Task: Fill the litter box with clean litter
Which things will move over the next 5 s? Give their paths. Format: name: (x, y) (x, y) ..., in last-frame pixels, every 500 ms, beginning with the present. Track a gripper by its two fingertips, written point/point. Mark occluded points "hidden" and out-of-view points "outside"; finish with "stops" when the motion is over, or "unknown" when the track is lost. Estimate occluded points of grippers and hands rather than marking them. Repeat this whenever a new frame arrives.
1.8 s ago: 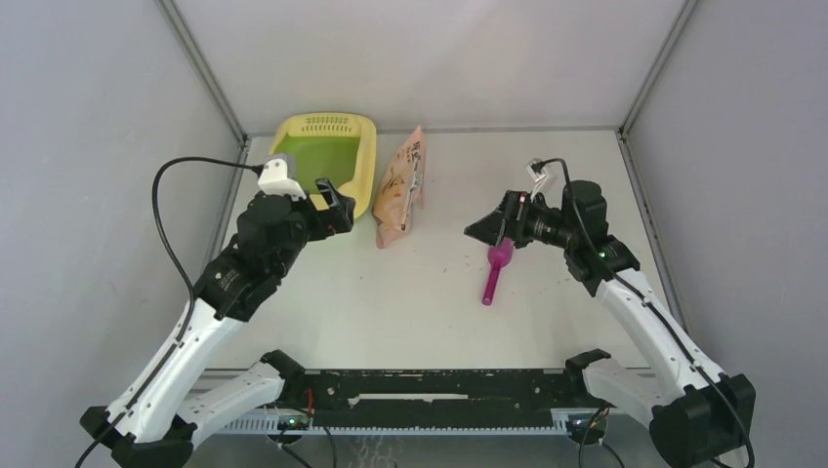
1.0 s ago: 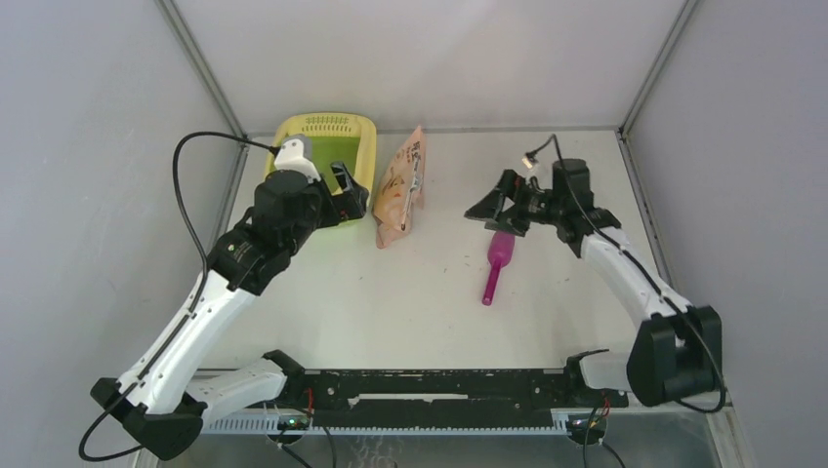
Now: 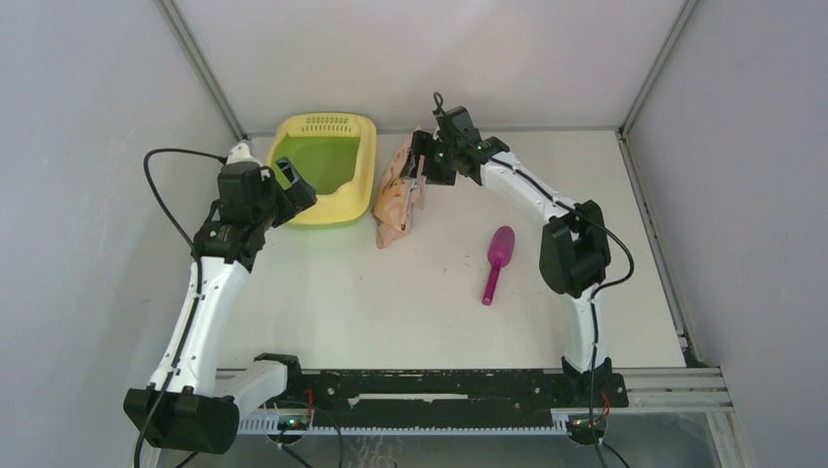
peach printed litter bag: (400, 189) (400, 192) (418, 210) (439, 224) (448, 229) stops
long metal bag clip: (413, 191) (412, 198) (437, 213) (464, 226) (473, 227) (472, 225) (471, 223) (509, 206) (542, 230) (545, 242) (541, 242)
robot's left gripper: (280, 209)/(312, 190) (284, 215)/(316, 197) (291, 223)/(323, 206) (347, 233)/(379, 223) (370, 247)/(404, 241) (373, 247)/(407, 241) (373, 247)/(406, 241) (370, 247)/(405, 241) (364, 251)/(400, 246) (363, 246)/(400, 241) (365, 238)/(401, 234)
robot's right gripper: (402, 176)/(426, 181) (403, 170)/(419, 174) (424, 183)/(424, 183) (462, 211)/(475, 214) (477, 211)/(493, 214) (475, 218)/(490, 220) (478, 220)/(478, 220) (509, 199)/(509, 199) (557, 226)/(558, 226) (548, 227)/(565, 237) (507, 204)/(521, 213)

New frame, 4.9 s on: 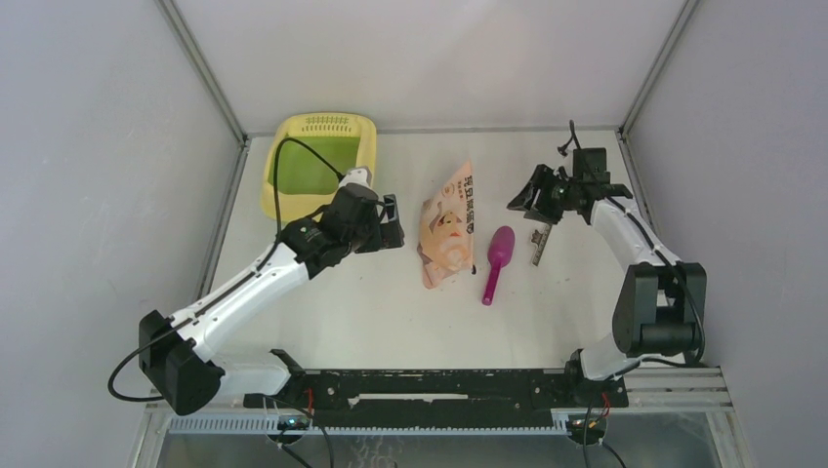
peach printed litter bag: (448, 229) (444, 227) (439, 224) (435, 221) (440, 218) (458, 214) (464, 215) stops
robot's left gripper: (365, 238)/(401, 234) (361, 236)/(397, 231) (360, 234)/(397, 228) (358, 235)/(395, 229) (356, 236)/(393, 231) (362, 221)/(401, 218) (394, 219)/(433, 228) (413, 221)/(449, 241) (422, 223)/(455, 244) (433, 227)/(462, 246) (435, 227)/(463, 245)
robot's right gripper: (511, 206)/(526, 214) (474, 193)/(484, 206) (452, 195)/(459, 208) (440, 196)/(444, 207) (437, 199)/(437, 201) (460, 170)/(460, 170) (484, 188)/(484, 188) stops

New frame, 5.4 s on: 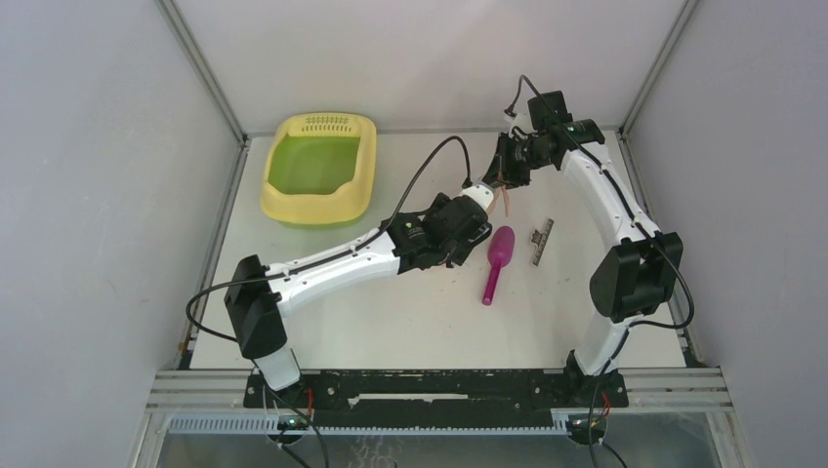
robot's left gripper: (437, 228)/(460, 243) (437, 230)/(455, 241) (445, 236)/(450, 239) (445, 239)/(445, 239) (443, 234)/(443, 234) (449, 237)/(449, 237) (457, 241)/(457, 241) (458, 241)/(458, 241) (458, 238)/(458, 238) (464, 232)/(467, 233) (454, 238)/(457, 239)
robot's right gripper: (480, 189)/(480, 189) (480, 188)/(480, 188) (479, 188)/(479, 188) (478, 189)/(478, 189) (474, 189)/(484, 193) (486, 198)/(502, 201) (469, 241)/(478, 242) (461, 227)/(470, 228) (465, 226)/(471, 227) (466, 224)/(474, 225) (459, 221)/(468, 222)

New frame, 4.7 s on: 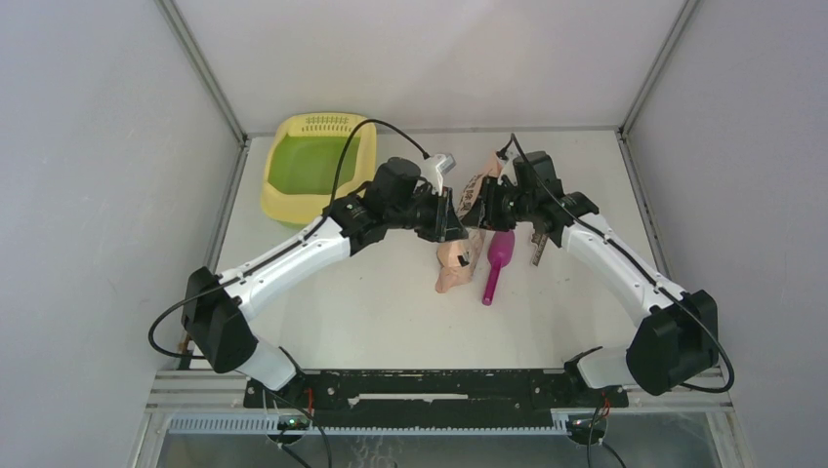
peach printed litter bag: (467, 228) (464, 229) (464, 230) (462, 231) (462, 231) (468, 228) (475, 231) (478, 232) (460, 225) (449, 228) (456, 238)
robot's left gripper: (463, 233)/(467, 234) (438, 238)/(441, 239) (432, 246)/(434, 247) (441, 230)/(443, 231) (443, 232)/(444, 232) (442, 231)/(446, 232) (452, 222)/(467, 223) (461, 228)/(478, 225) (447, 234)/(465, 230) (433, 240)/(450, 234) (445, 228)/(455, 224)
robot's right gripper: (463, 222)/(472, 223) (456, 223)/(466, 225) (452, 224)/(462, 225) (450, 225)/(461, 227) (452, 228)/(454, 228) (473, 229)/(473, 229) (494, 227)/(494, 227) (494, 230)/(494, 230) (472, 216)/(472, 216) (460, 222)/(460, 222) (468, 236)/(468, 236)

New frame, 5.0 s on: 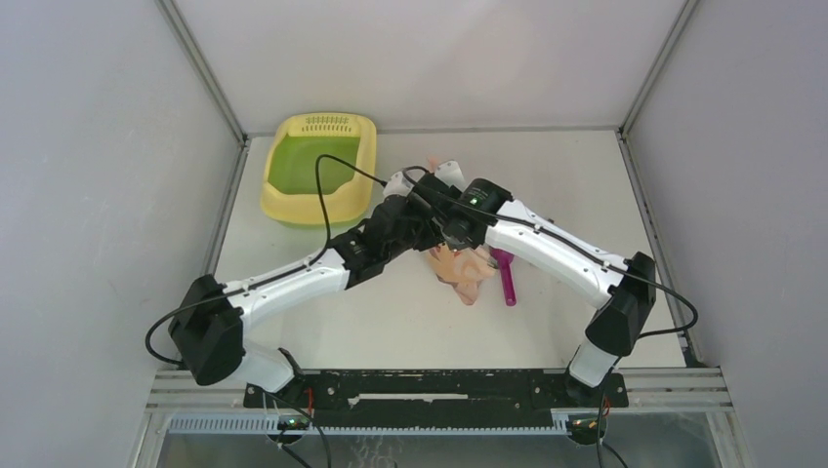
peach printed litter bag: (457, 239) (459, 240) (473, 214) (489, 159) (444, 188) (444, 205) (445, 209) (445, 212) (448, 215) stops
magenta plastic scoop: (503, 262) (503, 262) (504, 261) (505, 254) (518, 273) stops
robot's left gripper: (447, 227)/(455, 224) (450, 224)/(450, 224) (443, 222)/(443, 222) (424, 215)/(424, 215) (414, 243)/(418, 241) (437, 246)/(443, 243) (443, 235)/(450, 231) (449, 234)/(456, 230) (448, 234)/(454, 230) (443, 228)/(450, 224) (453, 225)/(456, 224)
robot's right gripper: (469, 236)/(469, 236) (479, 236)/(479, 236) (496, 204)/(496, 204) (517, 144)/(517, 144) (447, 208)/(447, 208) (449, 223)/(449, 223) (453, 223)/(453, 223) (458, 225)/(458, 225) (457, 227)/(457, 227) (459, 228)/(459, 228) (465, 227)/(465, 227)

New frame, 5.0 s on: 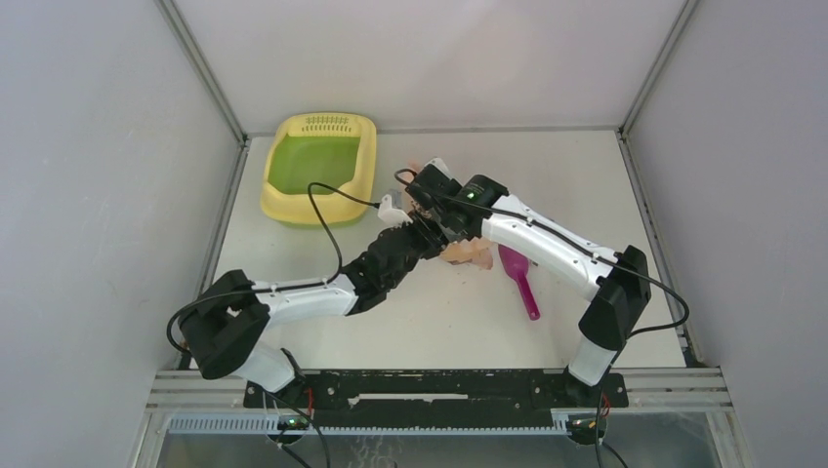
peach printed litter bag: (452, 220) (449, 211) (431, 213) (426, 202) (430, 190) stops
long metal bag clip: (541, 242) (544, 240) (556, 236) hidden hidden (565, 242) (565, 242) (565, 242) (565, 242) hidden hidden
robot's left gripper: (453, 225)/(456, 224) (439, 216)/(441, 215) (421, 232)/(423, 232) (407, 237)/(409, 236) (403, 239)/(406, 238) (399, 243)/(402, 242) stops
robot's right gripper: (465, 226)/(465, 226) (502, 179)/(502, 179) (469, 186)/(469, 186) (434, 223)/(451, 211) (453, 189)/(474, 177) (446, 198)/(461, 184) (450, 196)/(463, 184) (457, 178)/(470, 169) (446, 180)/(456, 172) (443, 185)/(451, 179) (451, 188)/(459, 182)

